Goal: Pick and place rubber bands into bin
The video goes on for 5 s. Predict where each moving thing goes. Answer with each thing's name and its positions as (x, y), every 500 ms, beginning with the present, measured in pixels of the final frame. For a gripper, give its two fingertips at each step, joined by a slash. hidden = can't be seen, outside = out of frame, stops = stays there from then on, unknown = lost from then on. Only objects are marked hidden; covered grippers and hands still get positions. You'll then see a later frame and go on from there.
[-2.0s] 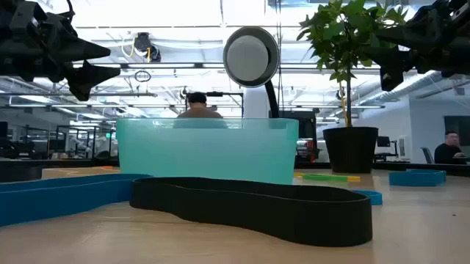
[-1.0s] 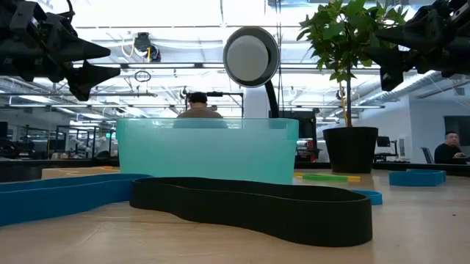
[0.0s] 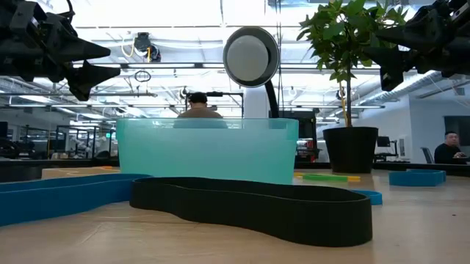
robot's left gripper: (120, 72)/(110, 53) (120, 72)/(110, 53) (120, 72)/(110, 53) (120, 72)/(110, 53) (121, 66)/(110, 47) (122, 67)/(113, 48) (122, 63)/(113, 42) (127, 66)/(121, 50) (142, 89)/(135, 88) (155, 137)/(145, 140) (150, 174)/(138, 178)
robot's right gripper: (376, 39)/(364, 53) (372, 41)/(361, 55) (372, 43)/(361, 54) (371, 44)/(361, 56) (360, 64)/(355, 73) (359, 64)/(355, 74) (359, 64)/(355, 74) (356, 69)/(353, 77) stops

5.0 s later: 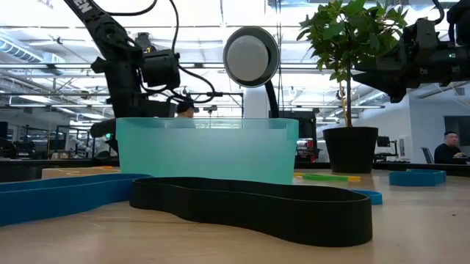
thin black rubber band: hidden hidden hidden hidden hidden hidden (142, 92) (154, 9) (186, 63) (206, 95) hidden
robot's left gripper: (150, 174)/(138, 178) (143, 177)/(132, 180) (139, 179)/(134, 179) (143, 178)/(143, 178) (145, 173)/(145, 173) (145, 141)/(145, 141) (159, 67)/(159, 67) outside (202, 6)/(202, 6) (212, 127)/(212, 127) (213, 138)/(212, 137)
robot's right gripper: (355, 70)/(353, 79) (355, 70)/(353, 79) (355, 70)/(353, 79) (355, 70)/(353, 79) (355, 70)/(353, 79) (355, 70)/(353, 79) (355, 70)/(353, 78) (355, 70)/(353, 79) (354, 75)/(353, 83) (354, 81)/(352, 88) (353, 82)/(352, 89)

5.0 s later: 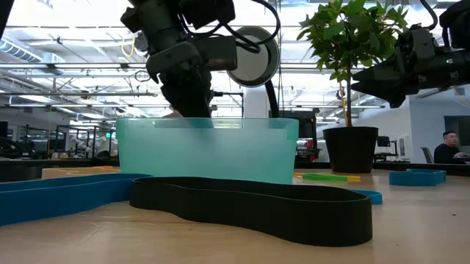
wide black rubber band: (18, 174) (18, 174) (18, 174) (18, 174) (18, 174) (18, 174) (18, 174) (22, 171) (61, 139) (171, 67) (196, 90)
robot's left gripper: (213, 138)/(212, 137) (215, 113)/(214, 110) (186, 28)/(180, 4) (80, 79)/(84, 75) (30, 128)/(48, 131) (21, 161)/(42, 165) (14, 173)/(34, 176) (36, 176)/(37, 176) (107, 121)/(108, 121) (192, 7)/(193, 6) (218, 33)/(218, 32)

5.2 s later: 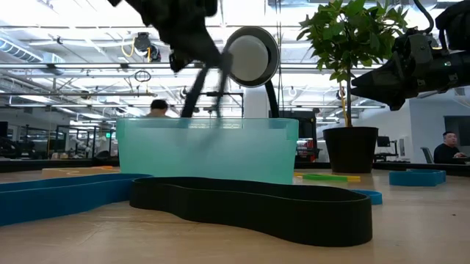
wide black rubber band: (206, 99) (220, 134) (234, 169) (236, 176) stops
robot's left gripper: (223, 67)/(223, 66) (221, 130)/(221, 130) (221, 136)/(224, 133) (207, 98)/(209, 93) (155, 63)/(155, 56) (130, 99)/(130, 95) (120, 112)/(122, 110) (128, 107)/(128, 104) (124, 128)/(120, 126) (116, 154)/(112, 153) (108, 186)/(104, 187)
robot's right gripper: (352, 86)/(351, 93) (352, 86)/(351, 93) (352, 86)/(351, 93) (352, 88)/(351, 94) (351, 87)/(350, 94) (351, 89)/(350, 96) (351, 90)/(350, 97) (352, 93)/(351, 100) stops

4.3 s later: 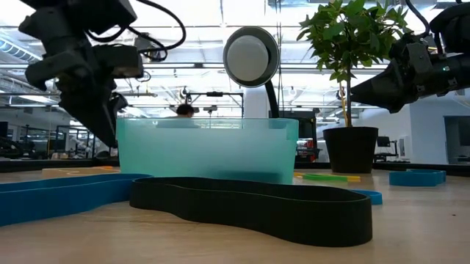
green rubber band: hidden hidden hidden hidden (122, 122) (160, 76) (198, 101) hidden hidden hidden hidden
robot's left gripper: (119, 146)/(114, 145) (114, 177)/(110, 178) (108, 185)/(103, 186) (106, 183)/(106, 183) (119, 132)/(119, 132) (176, 66)/(176, 66) (208, 89)/(208, 89) (216, 135)/(216, 135) stops
robot's right gripper: (352, 95)/(351, 100) (352, 95)/(351, 101) (352, 96)/(351, 102) (352, 96)/(351, 101) (351, 97)/(350, 102) (351, 95)/(349, 100) (352, 96)/(350, 102) (354, 93)/(349, 97) (338, 68)/(333, 72) (309, 93)/(303, 92) (314, 143)/(310, 141)

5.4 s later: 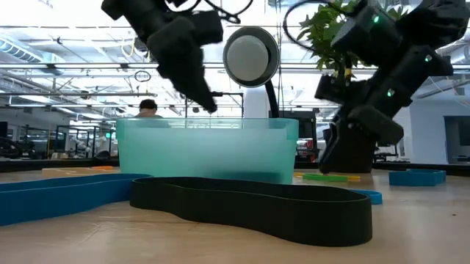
green rubber band: (325, 177) (325, 177) (323, 176) (312, 151) (279, 79) hidden hidden hidden hidden hidden hidden
robot's left gripper: (215, 108)/(215, 105) (209, 76)/(208, 70) (208, 67)/(206, 59) (168, 89)/(161, 81) (124, 80)/(114, 69) (115, 80)/(106, 70) (116, 80)/(107, 69) (115, 81)/(106, 71) (114, 82)/(104, 72) (102, 131)/(86, 127) (108, 152)/(90, 153)
robot's right gripper: (320, 171)/(318, 166) (326, 179)/(325, 176) (327, 180)/(327, 180) (310, 146)/(310, 147) (263, 55)/(263, 55) (233, 90)/(233, 90) (227, 145)/(227, 145) (220, 138)/(220, 138) (216, 133)/(217, 133) (225, 65)/(227, 72) (261, 63)/(261, 71)

